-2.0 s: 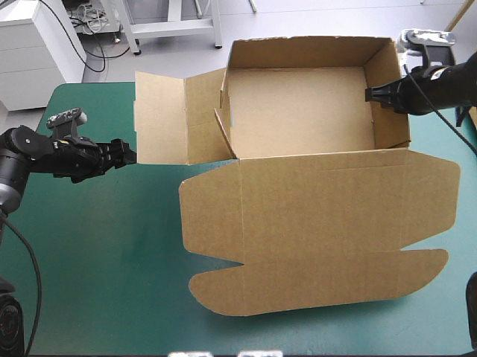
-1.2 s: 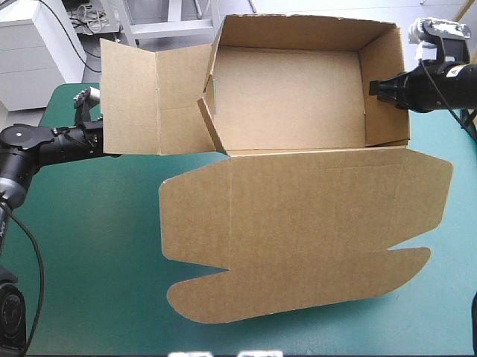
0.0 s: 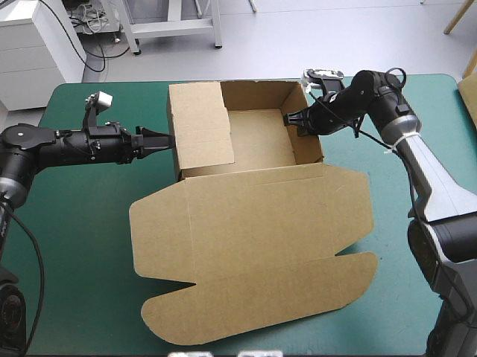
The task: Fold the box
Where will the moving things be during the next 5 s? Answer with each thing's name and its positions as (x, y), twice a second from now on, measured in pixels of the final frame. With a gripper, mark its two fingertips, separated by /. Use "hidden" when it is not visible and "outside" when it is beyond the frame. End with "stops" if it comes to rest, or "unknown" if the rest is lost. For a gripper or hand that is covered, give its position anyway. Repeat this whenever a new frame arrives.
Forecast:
brown cardboard box: (252, 213) (244, 219) (226, 228) (212, 236) (207, 240) (216, 238) (244, 236) (250, 237) stops
left gripper: (174, 143)/(174, 139) (175, 151)/(175, 146) (160, 174)/(160, 168) (138, 193)/(140, 190) (124, 200)/(129, 199) (139, 188)/(145, 187) (170, 180)/(176, 179) (180, 180)/(186, 180) (176, 179)/(194, 180) (167, 150)/(200, 152) (137, 112)/(168, 114)
right gripper: (299, 135)/(304, 134) (287, 139)/(292, 138) (266, 150)/(271, 149) (250, 159)/(256, 158) (248, 164)/(253, 163) (265, 163)/(270, 162) (292, 159)/(297, 158) (299, 163)/(304, 162) (297, 160)/(310, 158) (297, 145)/(318, 142) (301, 148)/(321, 145)

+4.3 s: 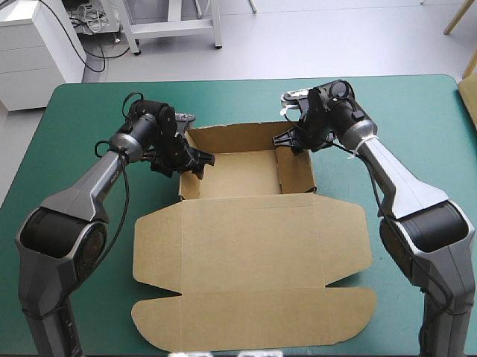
brown cardboard box: (252, 239) (252, 239) (252, 239) (254, 239) (279, 233) (358, 200) (405, 204) (405, 209) (405, 214) stops
left gripper: (171, 177)/(201, 178) (158, 121)/(192, 123) (112, 124)/(140, 126) (72, 241)/(99, 236) (66, 307)/(97, 304) (66, 313)/(97, 310) stops
right gripper: (295, 154)/(316, 151) (299, 138)/(321, 136) (301, 158)/(320, 155) (299, 169)/(312, 165) (323, 161)/(329, 159) (409, 141)/(415, 141) outside outside outside outside outside

